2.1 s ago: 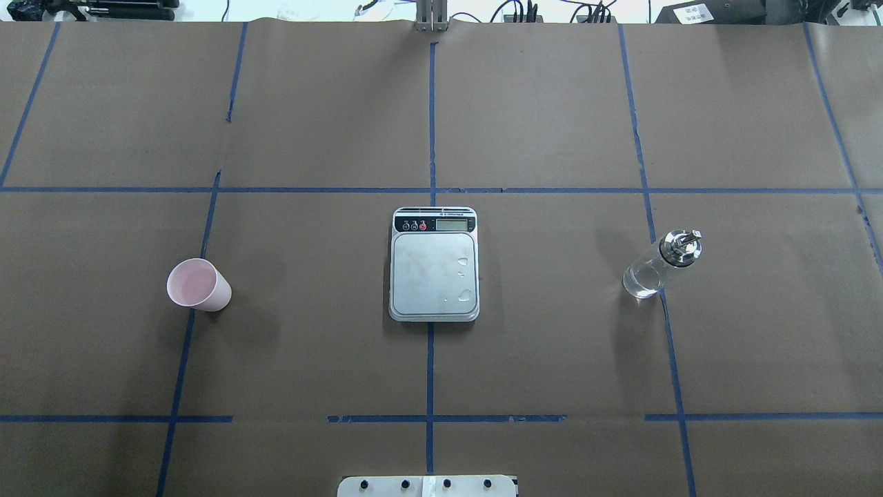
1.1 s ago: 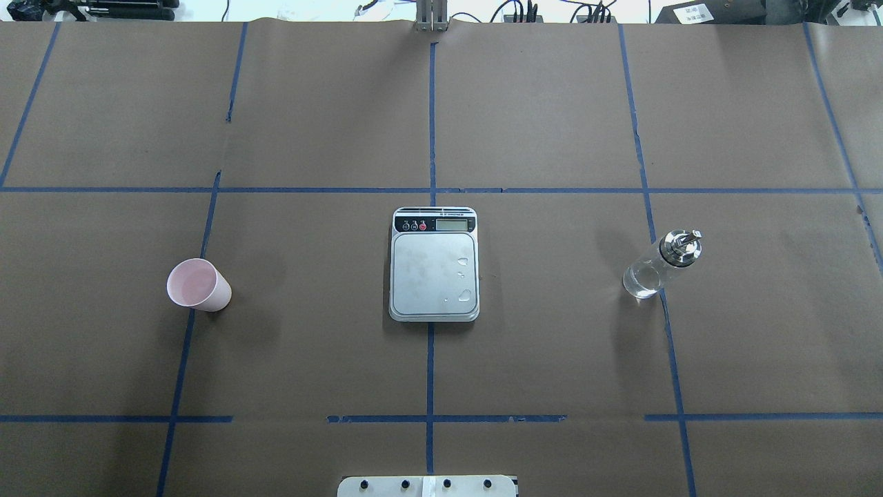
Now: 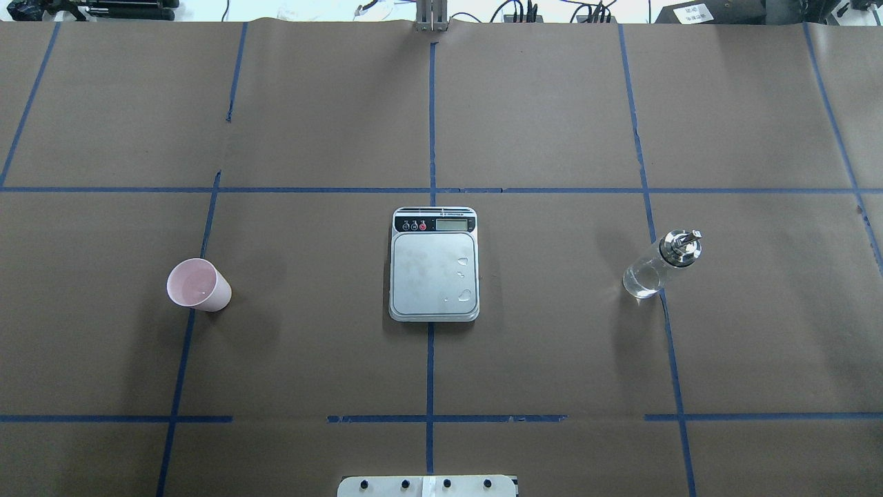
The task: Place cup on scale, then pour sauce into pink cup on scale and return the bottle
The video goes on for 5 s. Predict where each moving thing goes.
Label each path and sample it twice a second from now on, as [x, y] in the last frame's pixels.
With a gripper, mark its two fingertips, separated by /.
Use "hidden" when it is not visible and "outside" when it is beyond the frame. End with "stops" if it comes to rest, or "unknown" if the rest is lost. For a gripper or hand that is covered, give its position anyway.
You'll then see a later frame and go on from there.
pink cup: [199, 284] [199, 284] [199, 284] [199, 284] [199, 284] [199, 284] [199, 284] [233, 275] [287, 261] [357, 247] [418, 242]
robot's left gripper: outside outside outside [48, 218]/[99, 220] [145, 279]/[173, 276] [158, 288]/[186, 285] [162, 292]/[188, 289] [182, 295]/[185, 295] [229, 276]/[230, 276] [344, 245]/[346, 245] [402, 239]/[404, 239]

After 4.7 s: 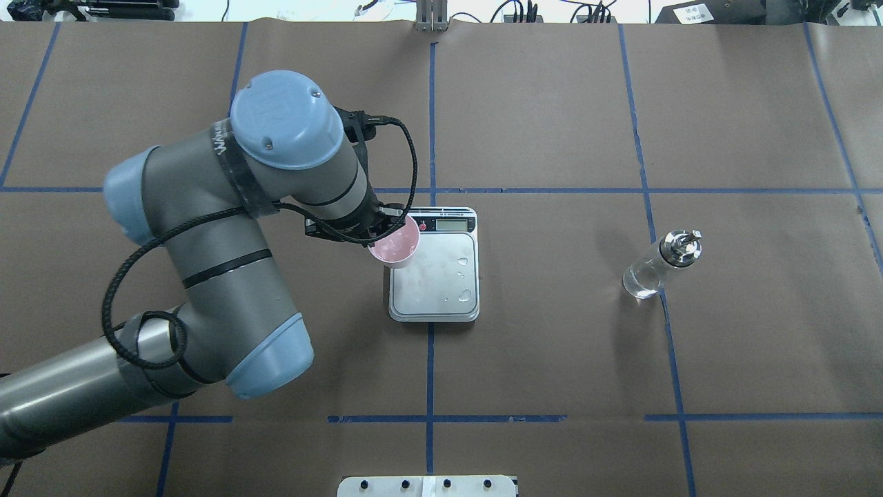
pink cup: [395, 242] [433, 243] stops
robot's left gripper: [372, 242]/[374, 242] [414, 243]/[416, 243] [411, 250]/[422, 250] [374, 240]/[427, 241] [211, 168]/[274, 186] outside outside outside outside outside outside
robot's right gripper: outside outside outside outside outside outside [833, 160]/outside [727, 200]/[787, 202] [678, 249]/[736, 250] [659, 288]/[716, 286] [649, 290]/[702, 287]

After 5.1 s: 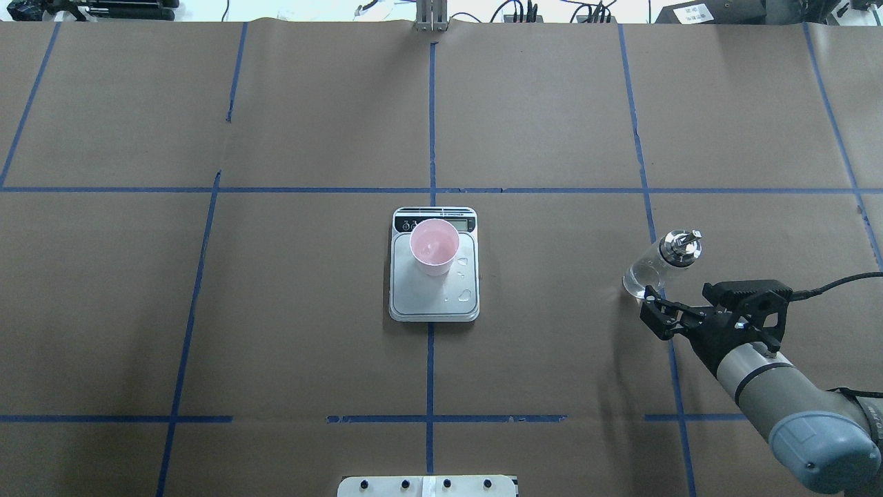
clear glass bottle with metal spout: [661, 265] [661, 265] [661, 265] [661, 265] [661, 265] [661, 265] [661, 264] [661, 262] [661, 257] [656, 240] [646, 210]
robot's right gripper: [648, 288]/[701, 286] [641, 282]/[695, 279] [640, 279]/[694, 275] [632, 270]/[687, 265] [637, 260]/[693, 255] [642, 253]/[698, 248] [640, 253]/[695, 248] [627, 253]/[680, 248] [638, 242]/[675, 239] [631, 226]/[668, 223] [621, 196]/[660, 187]

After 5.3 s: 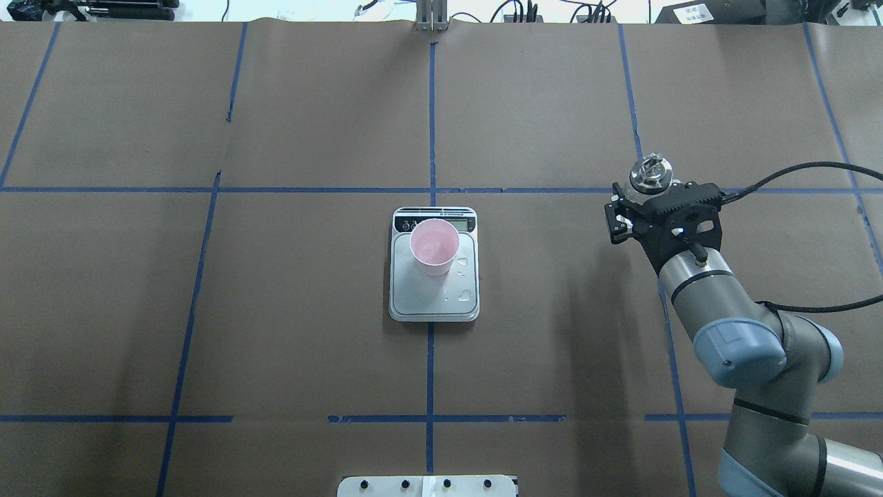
clear glass bottle with metal spout: [640, 195] [611, 170] [579, 170] [553, 197] [551, 196] [549, 183] [543, 174] stops
robot's right gripper: [615, 184]/[655, 173] [583, 158]/[623, 144] [555, 162]/[592, 144] [533, 193]/[562, 173] [538, 191]/[556, 169] [538, 175]/[546, 152] [530, 169]/[529, 147] [532, 163]/[524, 143] stops

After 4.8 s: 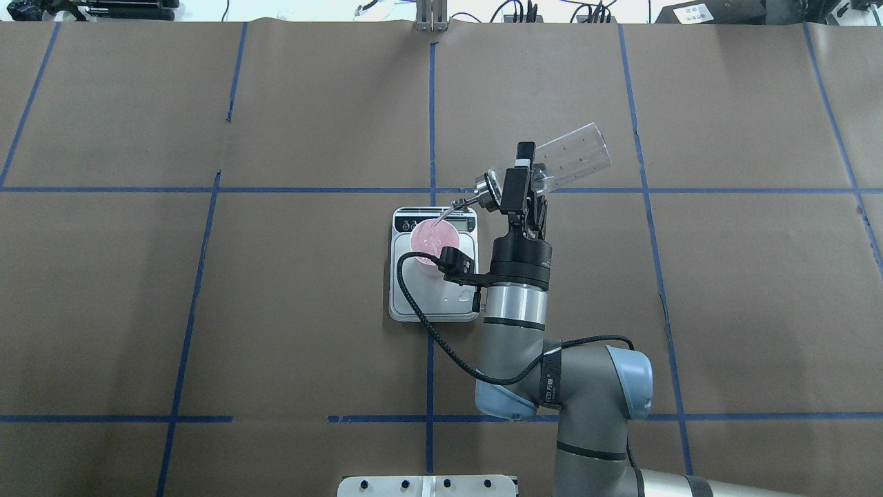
clear glass bottle with metal spout: [541, 167] [542, 167] [543, 168] [541, 174] [536, 186] [515, 193] [524, 201] [583, 204] [630, 214] [640, 227] [650, 240]
robot's right gripper: [536, 160]/[527, 142] [537, 161]/[527, 142] [537, 162]/[528, 143] [540, 169]/[539, 149] [524, 182]/[537, 158] [490, 186]/[522, 162] [503, 185]/[547, 168] [557, 190]/[600, 179] [604, 195]/[644, 193] [620, 216]/[659, 214] [635, 230]/[673, 227]

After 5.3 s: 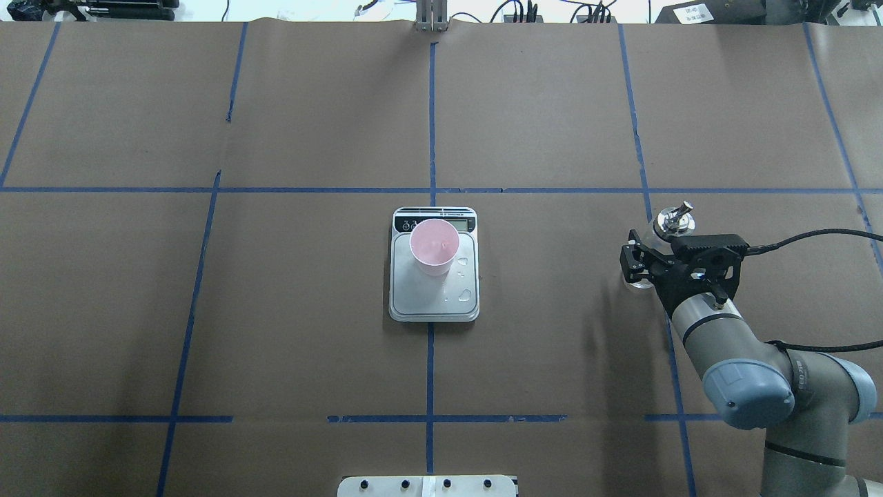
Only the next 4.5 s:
robot's right gripper: [633, 232]/[672, 230] [626, 237]/[678, 239] [631, 240]/[684, 241] [624, 257]/[677, 256] [627, 280]/[680, 276] [629, 311]/[683, 304] [673, 319]/[726, 309] [721, 267]/[776, 253] [821, 216]/[878, 196] outside

